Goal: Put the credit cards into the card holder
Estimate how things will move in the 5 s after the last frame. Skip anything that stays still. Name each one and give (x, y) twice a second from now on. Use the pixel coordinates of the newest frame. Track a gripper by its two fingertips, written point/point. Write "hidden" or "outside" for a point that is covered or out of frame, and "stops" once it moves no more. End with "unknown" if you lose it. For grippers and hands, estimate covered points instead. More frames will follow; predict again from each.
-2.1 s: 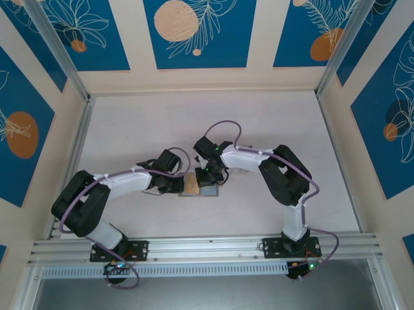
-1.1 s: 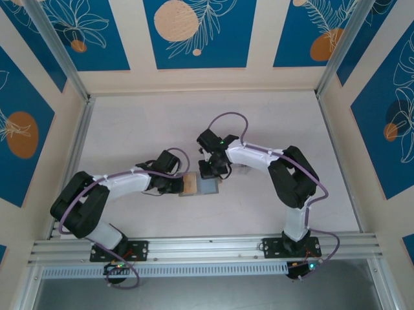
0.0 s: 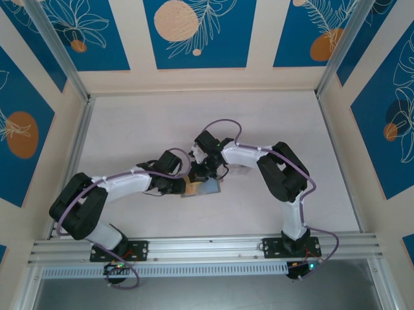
robot's left gripper: (179, 189)/(183, 189) (174, 186)/(179, 186) (179, 187)/(183, 187) (181, 190)/(184, 190) (182, 187)/(190, 189) (189, 186)/(200, 191) (189, 184)/(198, 189) (187, 185)/(196, 189) (185, 188)/(194, 193) (181, 187)/(190, 191) (178, 181)/(187, 185)
robot's right gripper: (190, 183)/(191, 183) (192, 175)/(194, 175) (211, 175)/(212, 175) (201, 182)/(201, 182) (197, 183)/(198, 183) (196, 184)/(197, 184) (197, 183)/(198, 183) (199, 179)/(200, 179) (199, 178)/(200, 178) (201, 170)/(202, 170) (204, 186)/(204, 186)

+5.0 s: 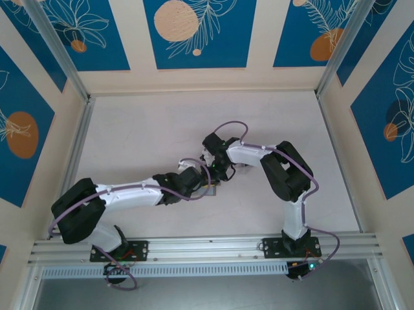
gray card holder wallet: (196, 183) (197, 183) (204, 181) stops
black credit card: (248, 156) (248, 156) (248, 156) (248, 156) (248, 156) (246, 155) (243, 155) (242, 153) (241, 149) (238, 147) (230, 152)
robot's left gripper: (177, 181)/(187, 185) (161, 179)/(171, 180) (184, 172)/(193, 174) (184, 180)/(193, 182) (185, 182)/(193, 184) stops
robot's right gripper: (204, 186)/(204, 186) (207, 185)/(208, 185) (215, 181)/(215, 181) (239, 158)/(245, 158) (249, 156)/(256, 157) (247, 154)/(251, 155) (244, 155)/(248, 155) (246, 154)/(249, 154) (246, 153)/(246, 153) (242, 155)/(245, 155) (242, 153)/(243, 153)

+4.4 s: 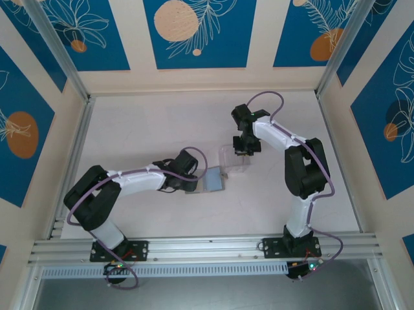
black credit card: (240, 147) (231, 151) (223, 155) (208, 168) (204, 170) (202, 170) (203, 172) (204, 174) (205, 176) (202, 177) (202, 179)
robot's right gripper: (242, 154)/(245, 154) (242, 154)/(243, 154) (225, 156)/(225, 156) (205, 170)/(205, 170) (203, 173)/(203, 173) (202, 171)/(202, 171) (202, 174)/(203, 174) (203, 177)/(204, 177) (204, 178)/(205, 178) (202, 179)/(202, 179) (202, 181)/(202, 181)

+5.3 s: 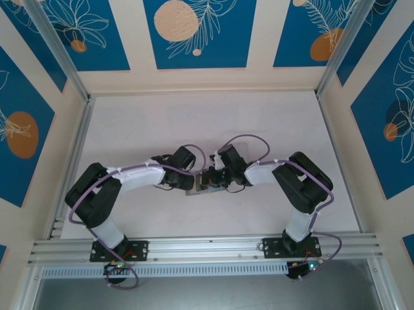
robot's right gripper: (201, 183)/(202, 183) (198, 183)/(199, 184) (200, 187)/(206, 189) (206, 186)/(212, 187) (207, 184)/(210, 184) (205, 179)/(205, 179) (207, 182)/(208, 182) (207, 182)/(208, 182) (204, 182)/(204, 183) (202, 182)/(205, 183) (208, 180)/(213, 180)

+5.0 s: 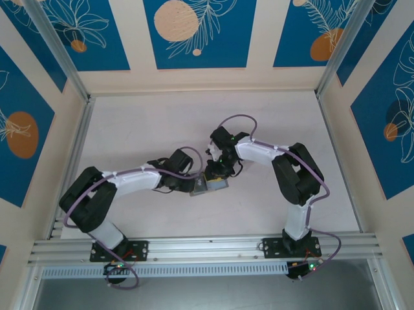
gray card holder wallet: (208, 180) (208, 180) (208, 180) (208, 180) (205, 180) (200, 181) (196, 182) (193, 182) (191, 181) stops
robot's left gripper: (184, 184)/(191, 186) (182, 186)/(189, 187) (182, 188)/(189, 188) (182, 188)/(189, 188) (183, 188)/(189, 188) (184, 188)/(190, 187) (160, 187)/(168, 187) (180, 173)/(187, 174) (183, 173)/(190, 173) (176, 188)/(181, 188) (176, 188)/(181, 188)
robot's right gripper: (208, 180)/(213, 180) (220, 169)/(226, 168) (219, 171)/(229, 169) (227, 174)/(231, 173) (225, 171)/(226, 171) (197, 173)/(198, 173) (176, 181)/(183, 181) (205, 174)/(208, 175) (197, 183)/(201, 183) (196, 183)/(204, 183) (191, 179)/(198, 181)

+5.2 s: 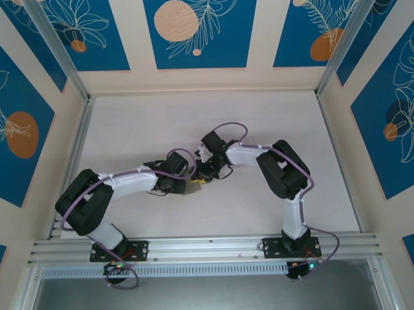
gray card holder wallet: (189, 181) (209, 181) (226, 177) (224, 177) (203, 186) stops
robot's left gripper: (176, 188)/(181, 188) (168, 184)/(181, 185) (155, 182)/(168, 182) (150, 183)/(163, 183) (164, 178)/(173, 179) (196, 177)/(201, 177) (196, 184)/(200, 185) stops
robot's right gripper: (190, 182)/(194, 183) (221, 174)/(222, 174) (230, 172)/(231, 172) (212, 184)/(219, 180) (206, 176)/(216, 174) (214, 176)/(220, 175) (214, 177)/(215, 177) (209, 179)/(210, 179) (206, 182)/(207, 182) stops

